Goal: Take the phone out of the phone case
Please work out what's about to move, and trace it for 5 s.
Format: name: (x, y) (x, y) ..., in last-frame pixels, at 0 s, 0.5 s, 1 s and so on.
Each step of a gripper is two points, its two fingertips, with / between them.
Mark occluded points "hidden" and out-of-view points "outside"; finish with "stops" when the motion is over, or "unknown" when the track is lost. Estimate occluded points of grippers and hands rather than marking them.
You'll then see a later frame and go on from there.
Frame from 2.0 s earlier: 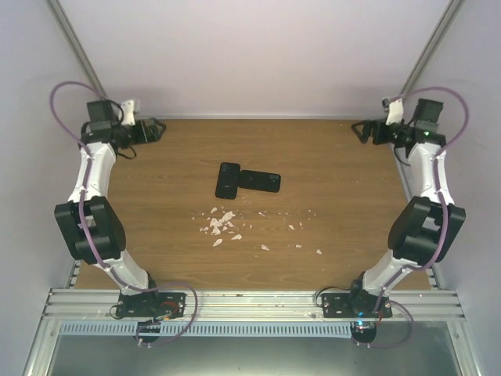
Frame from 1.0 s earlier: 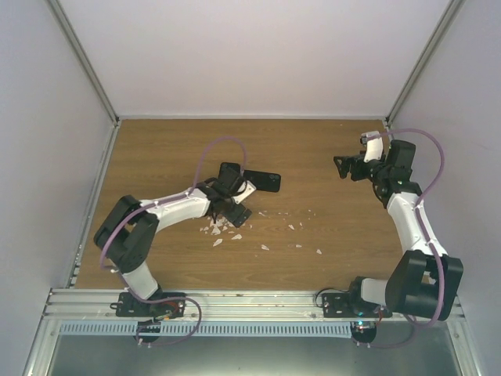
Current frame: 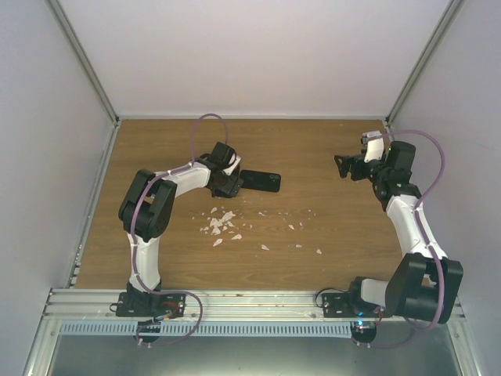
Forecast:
black smartphone: (228, 180) (228, 180) (227, 180) (220, 186) (219, 192) (220, 193) (220, 193) (222, 192) (238, 191) (259, 190) (266, 187)
black phone case: (228, 180) (228, 180) (227, 180) (220, 186) (219, 192) (220, 193) (220, 193) (222, 192) (238, 191) (259, 190) (266, 187)
robot's left gripper: (214, 177)/(236, 188) (213, 178)/(235, 188) (215, 178)/(234, 187) (204, 185)/(223, 195) (220, 173)/(233, 183) (207, 193)/(229, 205) (210, 191)/(229, 199) (209, 192)/(227, 201) (230, 186)/(246, 199) (249, 185)/(263, 203) (255, 181)/(268, 200)
robot's right gripper: (335, 157)/(362, 152) (335, 157)/(361, 152) (335, 145)/(361, 138) (308, 151)/(332, 141) (287, 157)/(306, 152) (287, 158)/(305, 153) (287, 157)/(306, 153) (287, 158)/(306, 154) (284, 163)/(300, 161) (282, 167)/(291, 167) (278, 176)/(280, 176)

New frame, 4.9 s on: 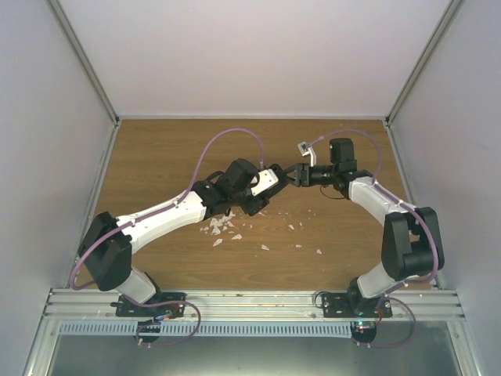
black smartphone: (265, 188) (274, 181) (280, 177) (282, 175) (283, 176) (283, 181) (274, 163) (256, 143) (246, 127) (258, 128) (259, 132)
black phone case: (265, 188) (274, 181) (280, 177) (282, 175) (283, 176) (283, 181) (274, 163) (256, 143) (246, 127) (258, 128) (259, 132)
robot's left gripper: (254, 181)/(268, 200) (260, 163)/(275, 192) (274, 170)/(280, 200) (277, 175)/(278, 196) (280, 178)/(279, 187) (279, 182)/(279, 184) (270, 157)/(271, 159) (248, 148)/(250, 150) (242, 131)/(243, 132) (251, 132)/(252, 133) (253, 136)/(253, 137)
robot's right gripper: (278, 175)/(282, 175) (283, 171)/(284, 171) (297, 167)/(298, 169) (300, 167)/(300, 169) (300, 169)/(300, 171) (306, 163)/(307, 176) (316, 138)/(324, 143) (319, 126)/(332, 125) (298, 133)/(306, 131) (287, 130)/(288, 131) (278, 130)/(277, 131)

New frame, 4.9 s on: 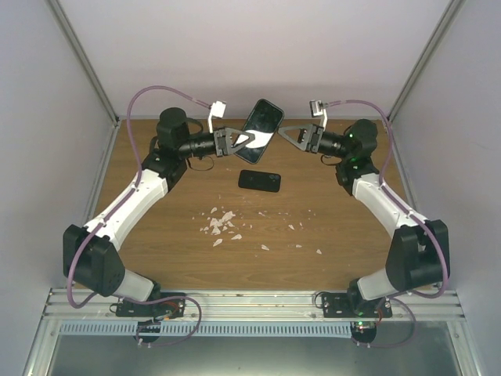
black smartphone: (259, 132) (259, 131) (258, 133) (257, 136) (257, 137) (265, 138) (274, 137) (276, 141) stops
black phone case: (259, 132) (259, 131) (258, 133) (257, 136) (257, 137) (265, 138) (274, 137) (276, 141) stops
robot's left gripper: (253, 136)/(253, 136) (253, 136)/(253, 136) (252, 139)/(253, 138) (251, 140)/(252, 140) (252, 141)/(253, 140) (249, 150)/(253, 151) (242, 150)/(245, 153) (246, 152)/(248, 155) (250, 155)/(253, 157) stops
robot's right gripper: (279, 130)/(278, 131) (274, 129)/(273, 131) (266, 130)/(265, 132) (263, 130)/(261, 132) (261, 133)/(260, 133) (267, 138)/(266, 139) (280, 133)/(280, 133) (282, 137)/(281, 139) stops

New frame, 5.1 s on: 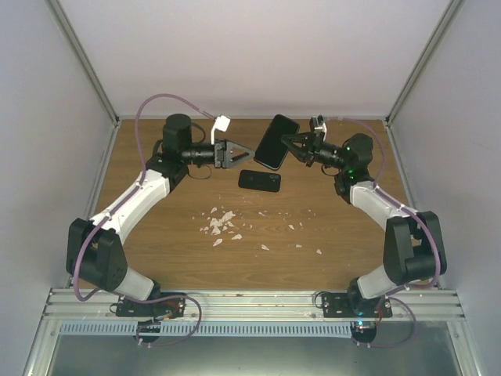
black smartphone: (276, 143) (270, 151) (263, 157) (257, 162) (239, 143) (232, 133) stops
black phone case: (276, 143) (270, 151) (263, 157) (257, 162) (239, 143) (232, 133) stops
robot's left gripper: (250, 151)/(253, 154) (246, 154)/(248, 159) (252, 157)/(252, 161) (253, 157)/(253, 157) (234, 138)/(234, 138) (227, 128)/(226, 127) stops
robot's right gripper: (282, 138)/(282, 140) (268, 150)/(268, 150) (261, 161)/(261, 160) (261, 158)/(260, 157) (274, 142)/(272, 136) (266, 149)/(265, 144) (256, 153)/(255, 149) (254, 153)/(253, 149) stops

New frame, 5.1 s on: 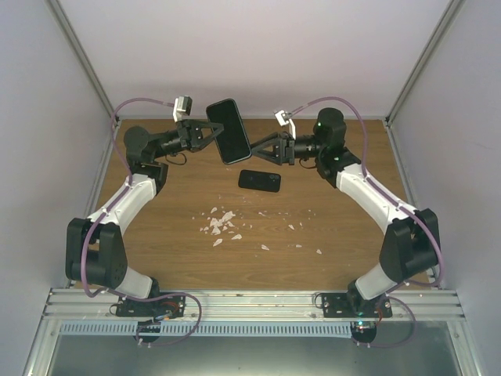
black smartphone: (229, 132) (228, 132) (235, 134) (240, 131) (251, 129) (263, 131) (264, 134) (265, 135) stops
black phone case: (229, 132) (228, 132) (235, 134) (240, 131) (251, 129) (263, 131) (264, 134) (265, 135) (265, 136) stops
robot's left gripper: (224, 128)/(224, 128) (224, 128)/(224, 127) (231, 132)/(231, 132) (235, 127)/(238, 127) (221, 113)/(236, 117) (263, 131)/(278, 157) (265, 136)/(273, 157) (265, 138)/(269, 155) (267, 142)/(269, 153) (269, 145)/(269, 147) (268, 143)/(269, 145)
robot's right gripper: (252, 152)/(251, 148) (248, 151)/(247, 148) (243, 151)/(242, 150) (242, 147)/(242, 146) (258, 141)/(258, 142) (265, 145)/(265, 146) stops

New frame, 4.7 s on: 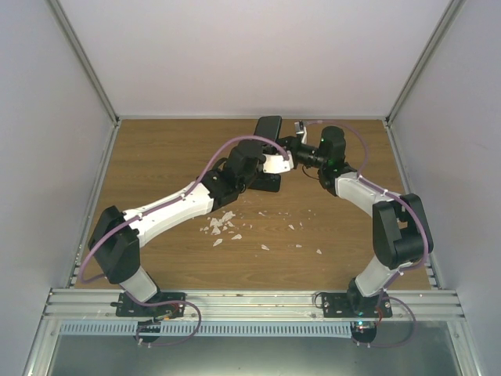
black smartphone: (265, 137) (264, 140) (262, 140) (260, 140) (255, 138) (241, 142) (223, 155) (218, 167) (221, 173) (217, 180) (215, 183)
black phone case: (265, 137) (265, 140) (264, 142) (263, 141) (262, 141) (264, 139) (272, 140) (280, 144) (285, 147) stops
robot's left gripper: (268, 144)/(269, 147) (266, 142)/(267, 144) (266, 141)/(267, 143) (265, 137)/(267, 141) (264, 133)/(264, 135) (259, 130)/(260, 132) (227, 141)/(228, 143) (225, 163)/(225, 164) (229, 165)/(229, 166) (225, 173)/(226, 174) (220, 175)/(223, 188)
robot's right gripper: (266, 144)/(266, 146) (265, 147)/(265, 148) (265, 148)/(266, 149) (262, 148)/(262, 149) (261, 150)/(262, 151) (263, 152)/(264, 153) (270, 152)/(271, 153) (285, 159)/(286, 160) stops

